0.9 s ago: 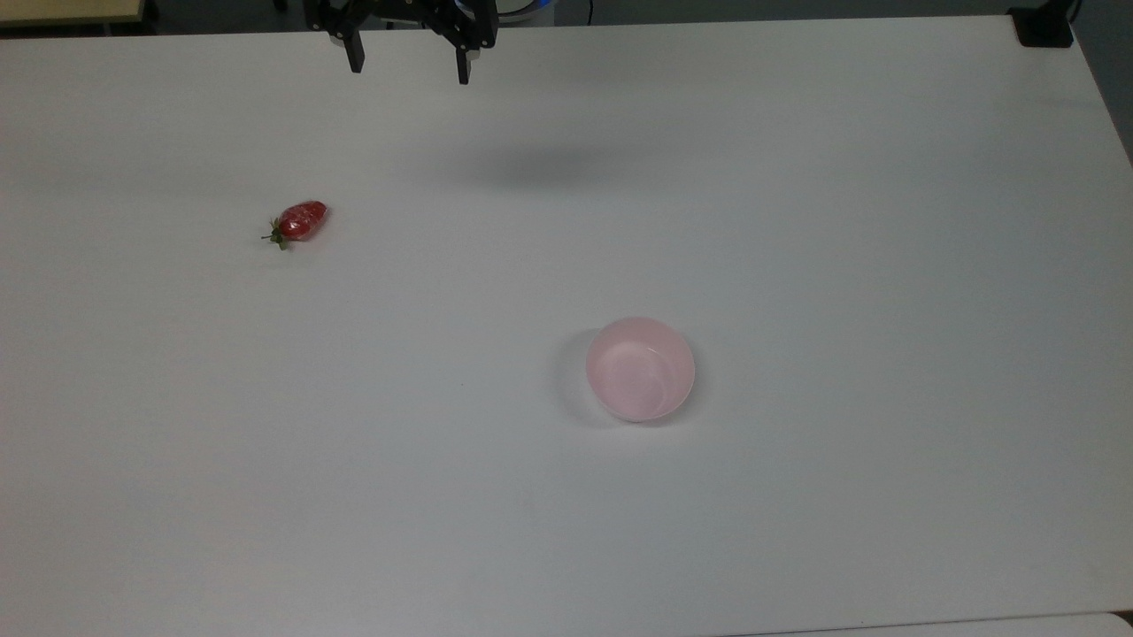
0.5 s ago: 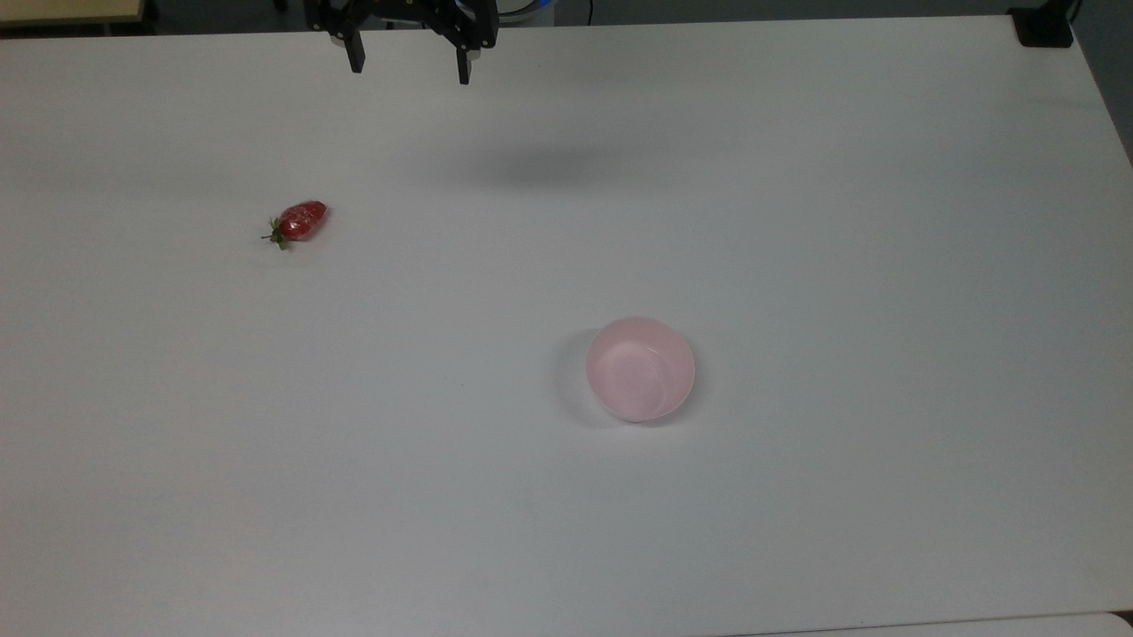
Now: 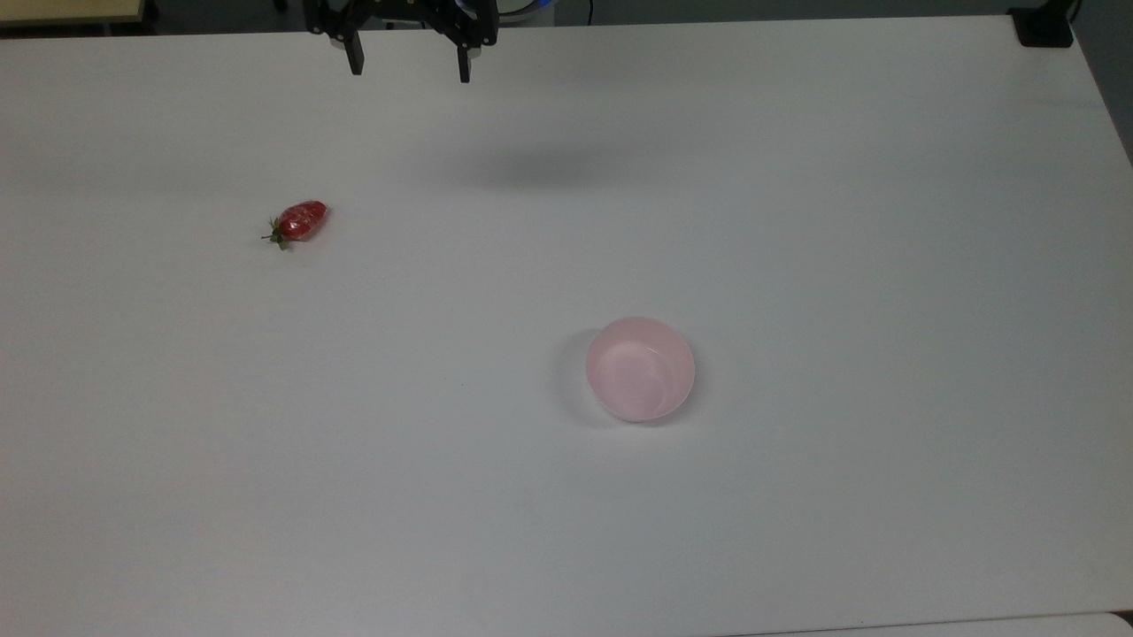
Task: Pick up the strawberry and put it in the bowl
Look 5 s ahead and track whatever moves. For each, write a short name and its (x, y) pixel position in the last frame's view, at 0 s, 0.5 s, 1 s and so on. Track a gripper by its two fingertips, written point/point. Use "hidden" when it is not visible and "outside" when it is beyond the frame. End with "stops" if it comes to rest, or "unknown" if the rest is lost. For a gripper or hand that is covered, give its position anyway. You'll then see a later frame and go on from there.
red strawberry: (297, 223) (297, 223) (297, 223) (293, 221) (283, 218) (289, 223) (355, 238) (473, 272) (574, 337) (625, 378) (643, 390)
gripper: (358, 68)/(459, 77) (290, 73)/(386, 75) (227, 141)/(304, 161) (241, 186)/(300, 218) (265, 208)/(316, 239) (282, 222)/(309, 238) (314, 235)/(346, 250) (491, 276)/(531, 290) (586, 358)/(625, 376) (611, 394)/(652, 411) (602, 379)/(680, 411)

